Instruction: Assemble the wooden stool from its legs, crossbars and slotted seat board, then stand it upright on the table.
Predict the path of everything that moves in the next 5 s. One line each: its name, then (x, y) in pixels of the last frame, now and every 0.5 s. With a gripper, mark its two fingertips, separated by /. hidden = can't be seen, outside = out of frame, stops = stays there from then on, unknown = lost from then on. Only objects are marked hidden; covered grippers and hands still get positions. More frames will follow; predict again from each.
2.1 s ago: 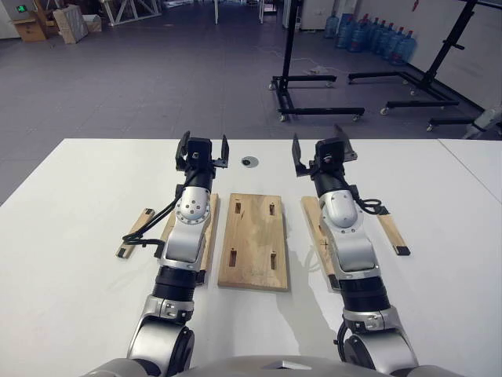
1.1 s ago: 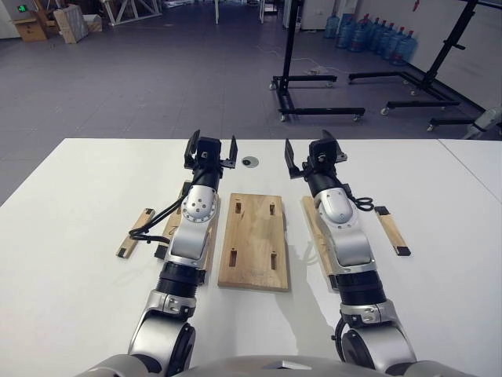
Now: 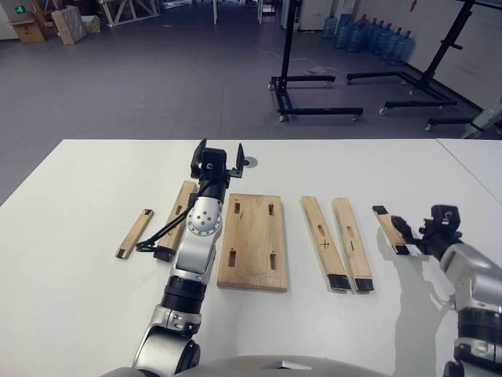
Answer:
short wooden crossbar: (391, 230) (390, 232) (387, 229) (293, 108) (249, 149) (254, 163) (248, 162) (217, 156) (165, 174) (166, 187) (169, 190)
left gripper: (206, 139)/(240, 143) (206, 138)/(242, 143) (208, 136)/(243, 141) (249, 121)/(256, 119) (245, 138)/(252, 134) (238, 140)/(245, 138) (232, 141)/(238, 140) (201, 137)/(206, 134) (153, 155)/(161, 153) (156, 167)/(163, 166) (161, 170)/(168, 170)
right gripper: (392, 217)/(431, 219) (382, 240)/(406, 240) (384, 238)/(399, 237) (293, 128)/(308, 121) (255, 167)/(264, 155) (259, 176)/(268, 165) (261, 181)/(272, 170) (269, 197)/(284, 181) (300, 170)/(324, 163) (290, 167)/(314, 161) (288, 167)/(312, 161)

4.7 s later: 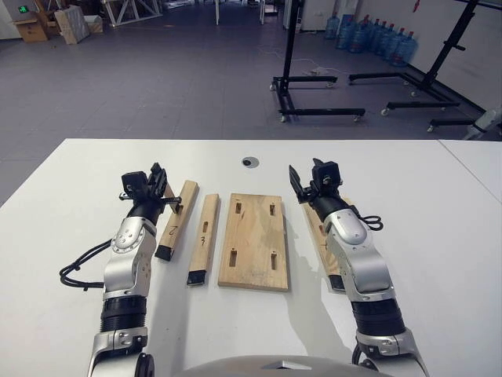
short wooden crossbar: (167, 189) (171, 191) (172, 192) (173, 192) (177, 192) (177, 193) (171, 194) (172, 194) (177, 194) stops
left gripper: (158, 169)/(165, 169) (164, 171)/(171, 171) (166, 173)/(173, 173) (165, 163)/(174, 163) (160, 104)/(177, 105) (175, 110)/(190, 112) (176, 128)/(191, 128) (167, 161)/(185, 163) (159, 213)/(182, 217) (162, 234)/(183, 236) (166, 232)/(181, 232)
right gripper: (289, 165)/(313, 159) (287, 169)/(311, 162) (287, 168)/(310, 161) (287, 166)/(310, 160) (286, 162)/(310, 157) (286, 159)/(310, 153) (289, 160)/(313, 153) (295, 168)/(319, 163) (298, 176)/(322, 171) (294, 174)/(318, 167) (293, 170)/(318, 163)

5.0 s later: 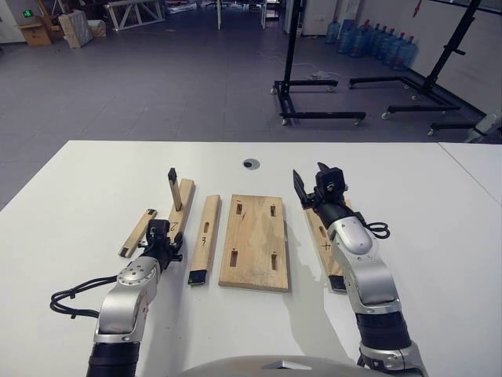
short wooden crossbar: (175, 191) (173, 123) (223, 114) (234, 125) (246, 134) (256, 148) (261, 161) (253, 170) (254, 174) stops
wooden leg marked 2: (177, 217) (186, 156) (256, 152) (265, 163) (281, 171) (290, 165) (295, 162) (287, 171) (290, 174) (289, 175) (286, 176)
left gripper: (166, 232)/(181, 232) (171, 174)/(189, 173) (215, 184)/(231, 188) (219, 193)/(235, 198) (227, 202)/(243, 209) (220, 214)/(234, 220) (214, 223)/(227, 230) (216, 224)/(230, 232) (216, 227)/(230, 234) (239, 231)/(256, 249) (250, 240)/(265, 266)
right gripper: (293, 170)/(318, 163) (308, 145)/(329, 143) (322, 134)/(332, 128) (296, 134)/(309, 124) (283, 137)/(294, 135) (281, 147)/(289, 138) (276, 158)/(283, 142) (270, 167)/(274, 151) (275, 166)/(277, 153) (275, 168)/(275, 156) (271, 172)/(272, 159)

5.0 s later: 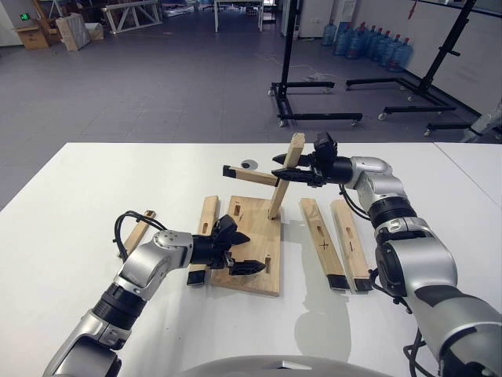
short wooden crossbar: (251, 177) (249, 178) (251, 176) (257, 169) (257, 169) (254, 170) stops
wooden leg marked 1: (352, 244) (352, 244) (352, 244) (352, 244) (352, 244) (352, 244) (352, 244) (352, 244) (349, 243) (337, 159) (293, 119)
left gripper: (250, 240)/(265, 266) (248, 238)/(263, 264) (247, 237)/(263, 262) (249, 236)/(264, 261) (249, 235)/(265, 260) (249, 233)/(266, 256) (240, 227)/(259, 244) (232, 214)/(254, 226) (233, 207)/(257, 217) (235, 184)/(257, 194) (234, 169)/(254, 180)
right gripper: (271, 172)/(272, 159) (266, 188)/(271, 171) (269, 184)/(279, 163) (283, 153)/(295, 128) (287, 137)/(301, 108) (304, 99)/(329, 69) (328, 142)/(364, 125) (342, 235)/(378, 232) (342, 257)/(369, 254) (333, 198)/(356, 192) (301, 175)/(319, 161)

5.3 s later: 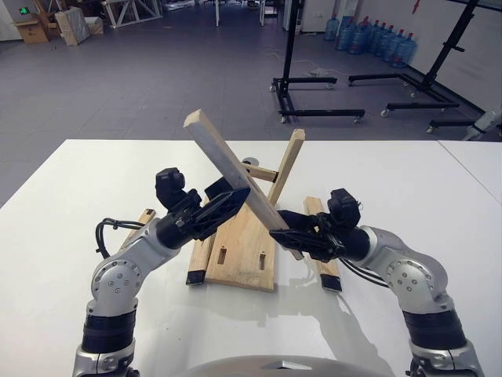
short wooden crossbar: (252, 170) (252, 170) (252, 170) (252, 170) (252, 170) (257, 178) (261, 187) stops
wooden leg marked 2: (285, 172) (285, 172) (285, 172) (285, 172) (285, 172) (291, 177) (294, 183) stops
wooden leg marked 1: (242, 183) (243, 196) (240, 197) (215, 167) (197, 146) (203, 159) (216, 179) (226, 188) stops
slotted wooden seat board: (244, 242) (244, 242) (244, 242) (244, 242) (244, 242) (259, 252) (269, 263) stops
left gripper: (231, 177)/(250, 188) (223, 171)/(239, 175) (222, 174)/(238, 177) (203, 148)/(215, 152) (197, 129)/(205, 138) (206, 144)/(214, 156) (218, 163)/(224, 173) (229, 170)/(234, 181) stops
right gripper: (269, 232)/(278, 211) (270, 239)/(278, 218) (267, 244)/(273, 218) (264, 243)/(273, 216) (244, 249)/(251, 221) (254, 277)/(248, 245) (271, 293)/(258, 260) (273, 296)/(259, 263) (271, 293)/(258, 260) (266, 289)/(255, 256) (262, 284)/(251, 252)

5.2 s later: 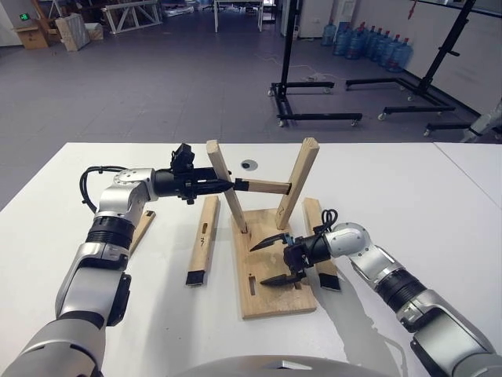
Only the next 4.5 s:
short wooden crossbar: (263, 187) (267, 187) (272, 189) (276, 192) (280, 194) (283, 195) (284, 196) (279, 197) (274, 198) (270, 199)
wooden leg marked 2: (296, 185) (301, 185) (305, 185) (310, 185) (314, 186) (318, 187) (320, 189) (315, 194) (310, 199) (306, 203)
wooden leg marked 1: (227, 187) (231, 188) (237, 190) (243, 191) (247, 192) (249, 192) (249, 191) (245, 188) (241, 185) (238, 183)
slotted wooden seat board: (269, 263) (276, 265) (281, 265) (285, 265) (287, 265) (288, 265) (286, 266) (272, 267) (259, 268) (248, 269)
left gripper: (231, 173)/(235, 185) (235, 173)/(237, 186) (240, 175)/(243, 188) (245, 178)/(251, 191) (249, 180)/(256, 193) (252, 180)/(258, 194) (251, 180)/(257, 194) (242, 178)/(248, 195) (232, 175)/(240, 196) (224, 174)/(233, 197)
right gripper: (260, 283)/(250, 251) (248, 182)/(259, 148) (247, 152)/(263, 120) (255, 170)/(264, 140) (274, 171)/(284, 146) (310, 146)/(332, 130) (339, 126)/(370, 117) (336, 125)/(368, 114) (333, 125)/(365, 111) (330, 124)/(362, 108)

